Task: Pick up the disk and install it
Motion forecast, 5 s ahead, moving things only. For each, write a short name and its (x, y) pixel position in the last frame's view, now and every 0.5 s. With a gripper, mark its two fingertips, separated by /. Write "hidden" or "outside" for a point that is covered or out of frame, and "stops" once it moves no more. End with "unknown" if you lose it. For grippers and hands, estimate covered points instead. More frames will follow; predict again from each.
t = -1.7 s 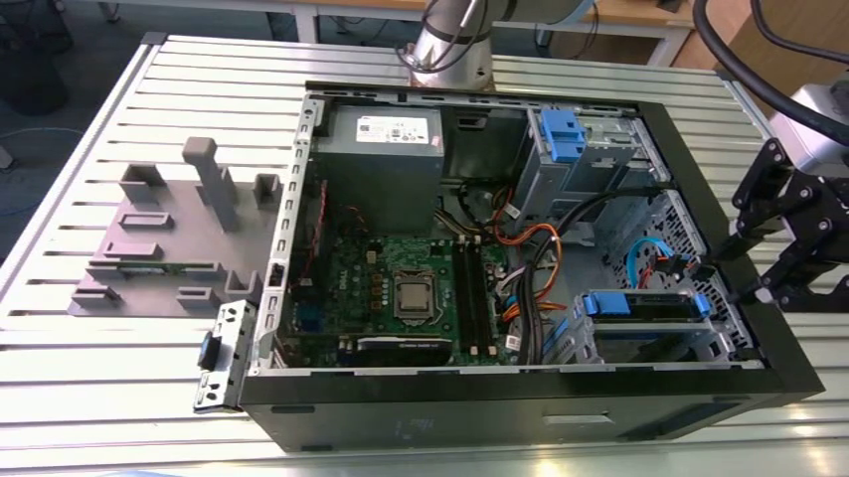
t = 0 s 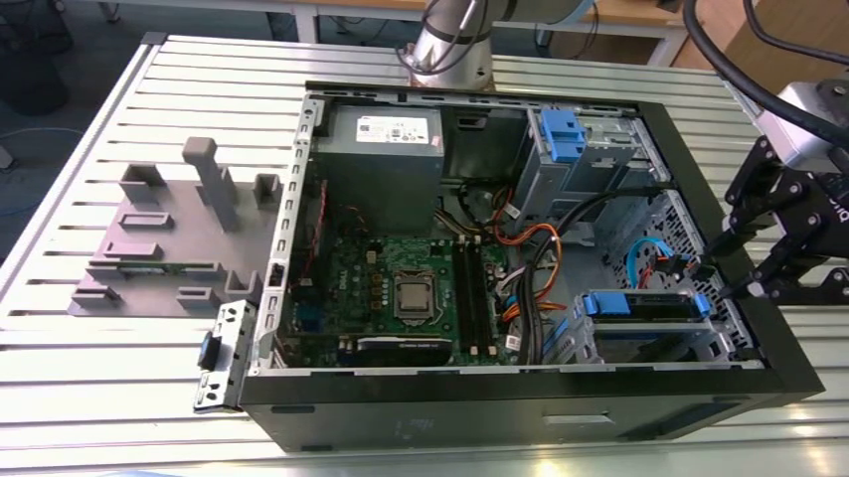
black robot gripper: (699, 257)/(722, 295) (696, 255)/(718, 293) (694, 253)/(715, 291) (691, 250)/(711, 289) (689, 252)/(707, 290) (687, 253)/(704, 291) (686, 253)/(704, 291) (687, 256)/(703, 288) (689, 260)/(700, 282) (691, 265)/(696, 276) (691, 265)/(696, 276)

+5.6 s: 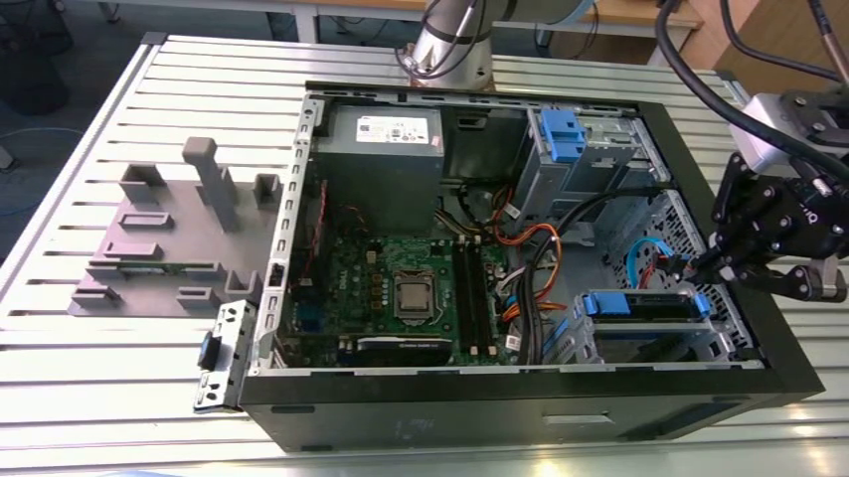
power cable with black connectors: (671, 269) (666, 268) (662, 267) (660, 267) (658, 267) stops
black robot gripper: (691, 265)/(696, 276) (684, 265)/(689, 276) (678, 265)/(683, 277) (674, 264)/(679, 276) (670, 264)/(675, 276) (666, 264)/(671, 276) (663, 264)/(668, 276) stops

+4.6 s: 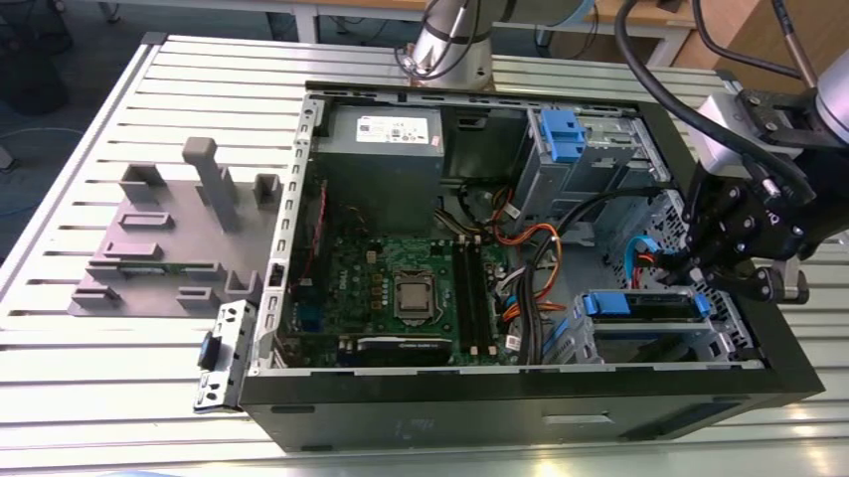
black robot gripper: (659, 265)/(665, 278) (659, 269)/(665, 281) (659, 272)/(665, 284) (659, 276)/(665, 288) (661, 276)/(666, 288) (664, 276)/(669, 288) (668, 276)/(674, 288) stops

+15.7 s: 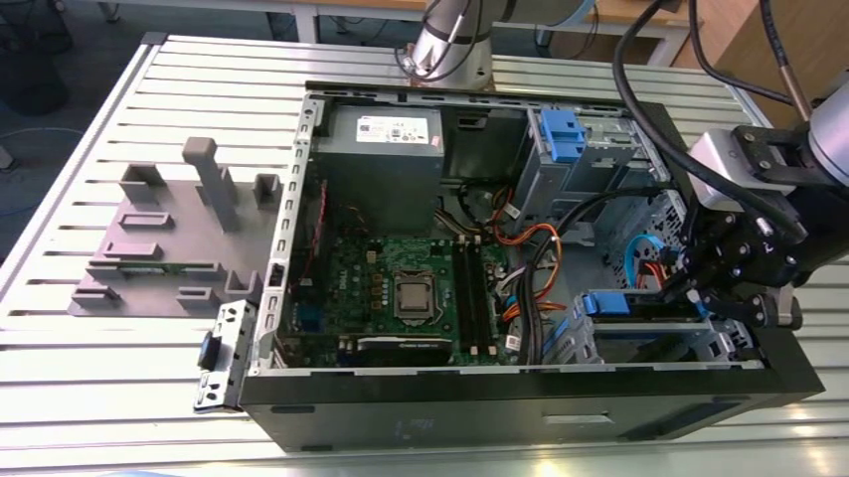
black robot gripper: (659, 285)/(665, 297) (659, 285)/(665, 297) (660, 286)/(666, 298) (664, 284)/(669, 296) (669, 280)/(674, 291) (671, 277)/(676, 289) (674, 276)/(679, 288) (678, 274)/(683, 286) (683, 270)/(689, 282) stops

